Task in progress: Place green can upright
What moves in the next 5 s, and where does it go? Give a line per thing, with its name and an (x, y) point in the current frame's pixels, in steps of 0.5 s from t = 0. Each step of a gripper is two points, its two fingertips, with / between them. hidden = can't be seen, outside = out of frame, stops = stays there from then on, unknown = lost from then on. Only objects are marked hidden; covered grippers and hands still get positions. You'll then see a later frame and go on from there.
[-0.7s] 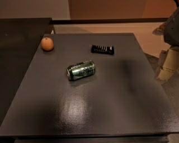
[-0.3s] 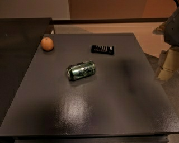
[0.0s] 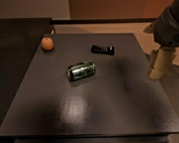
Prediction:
green can: (81, 71) (81, 71) (81, 71) (81, 71) (81, 71) (81, 71) (82, 71) (82, 72) (83, 72) (86, 62) (90, 56)
robot gripper: (152, 80)/(146, 31) (133, 78)/(125, 32) (118, 78)/(110, 34) (105, 80)/(98, 38) (96, 83)/(89, 44) (92, 89)/(84, 51) (88, 88)/(82, 56) (85, 85)/(81, 61) (83, 81)/(80, 66) (85, 72)/(83, 57) (86, 66)/(86, 50)

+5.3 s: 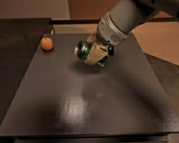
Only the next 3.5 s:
green can: (92, 54) (93, 55) (95, 58) (98, 62) (100, 63) (102, 65) stops
robot gripper: (87, 62)/(88, 46) (86, 61)/(89, 46) (89, 64)/(92, 49) (93, 67)/(96, 53) (95, 69)/(97, 55) (97, 70)/(99, 57) stops

